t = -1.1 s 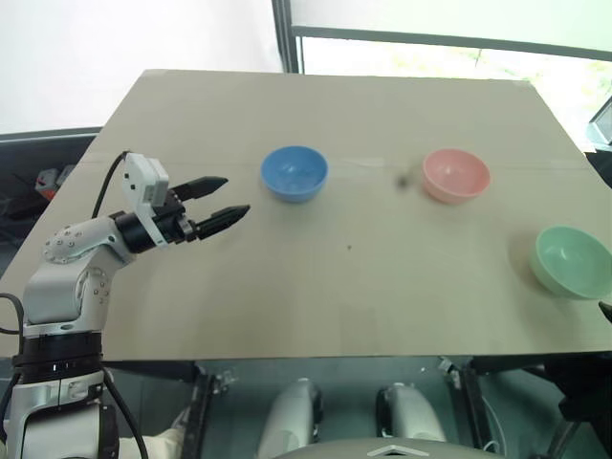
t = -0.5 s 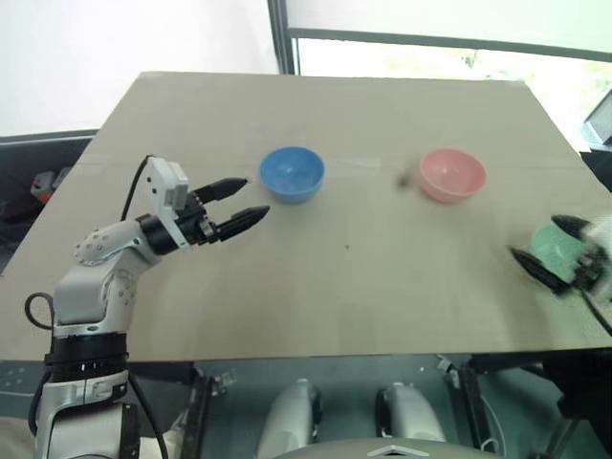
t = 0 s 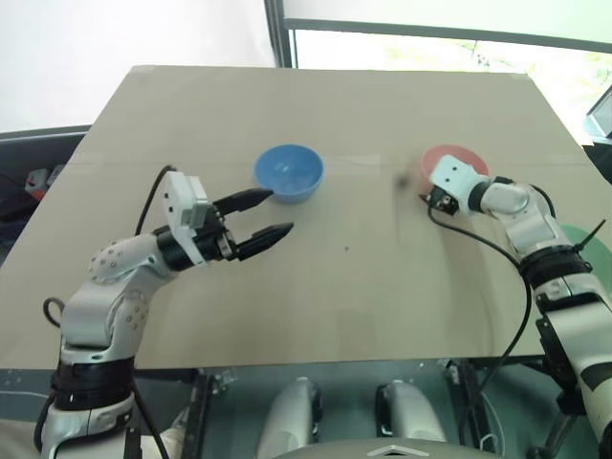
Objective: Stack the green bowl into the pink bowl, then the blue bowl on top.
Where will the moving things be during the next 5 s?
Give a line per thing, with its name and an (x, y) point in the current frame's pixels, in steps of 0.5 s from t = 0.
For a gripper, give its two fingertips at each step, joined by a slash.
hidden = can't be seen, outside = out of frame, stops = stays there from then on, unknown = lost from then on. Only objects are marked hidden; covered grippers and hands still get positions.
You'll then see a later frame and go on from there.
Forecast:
pink bowl: (454, 175) (418, 192) (383, 223) (379, 230) stops
green bowl: (573, 262) (573, 262) (573, 262) (571, 261) (550, 246) (460, 198) (380, 224) stops
blue bowl: (292, 173) (292, 173) (292, 173) (292, 173) (292, 173) (292, 173) (290, 172) (283, 164) (306, 155) (399, 150) (391, 186)
left gripper: (274, 192)/(294, 225) (265, 202)/(287, 232) (271, 201)/(293, 231) (295, 208)/(308, 245) (328, 226)/(326, 274) (311, 211)/(319, 252) (277, 183)/(300, 209) (286, 182)/(298, 197) (314, 179)/(318, 187) (391, 185)/(394, 192) (381, 164)/(384, 185)
right gripper: (436, 187)/(419, 196) (406, 213)/(393, 222) (406, 229)/(391, 252) (465, 229)/(444, 255) (511, 244)/(493, 251) (433, 211)/(424, 222) (361, 212)/(349, 243) (375, 192)/(359, 222) (404, 186)/(384, 215) (485, 227)/(460, 252) (501, 226)/(465, 259)

